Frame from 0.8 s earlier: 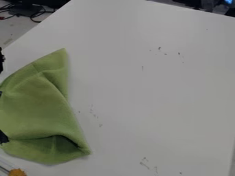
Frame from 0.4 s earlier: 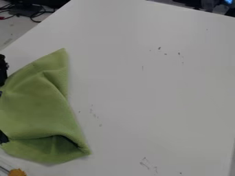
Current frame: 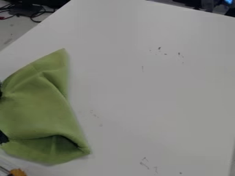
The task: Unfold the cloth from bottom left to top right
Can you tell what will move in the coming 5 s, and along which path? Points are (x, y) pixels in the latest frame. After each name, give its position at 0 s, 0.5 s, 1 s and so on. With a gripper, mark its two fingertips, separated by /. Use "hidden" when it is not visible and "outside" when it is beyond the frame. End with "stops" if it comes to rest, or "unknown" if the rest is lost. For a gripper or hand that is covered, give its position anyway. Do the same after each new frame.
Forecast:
green cloth with black tape: (40, 113) (35, 113) (33, 113) (34, 111) (41, 112) (48, 114) (54, 112) (59, 110) (66, 110) (73, 109) (78, 108)
black robot gripper: outside outside outside outside outside (90, 72)/(94, 72) (106, 79)/(110, 79) (124, 86)/(128, 86) (132, 86)/(137, 87) (140, 86)/(146, 87) (146, 84)/(151, 85)

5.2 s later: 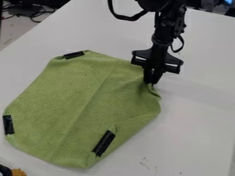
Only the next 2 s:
black robot gripper: (147, 83)/(153, 84) (148, 77)/(162, 82) (149, 71)/(170, 80) (144, 62)/(169, 72) (136, 52)/(162, 60)

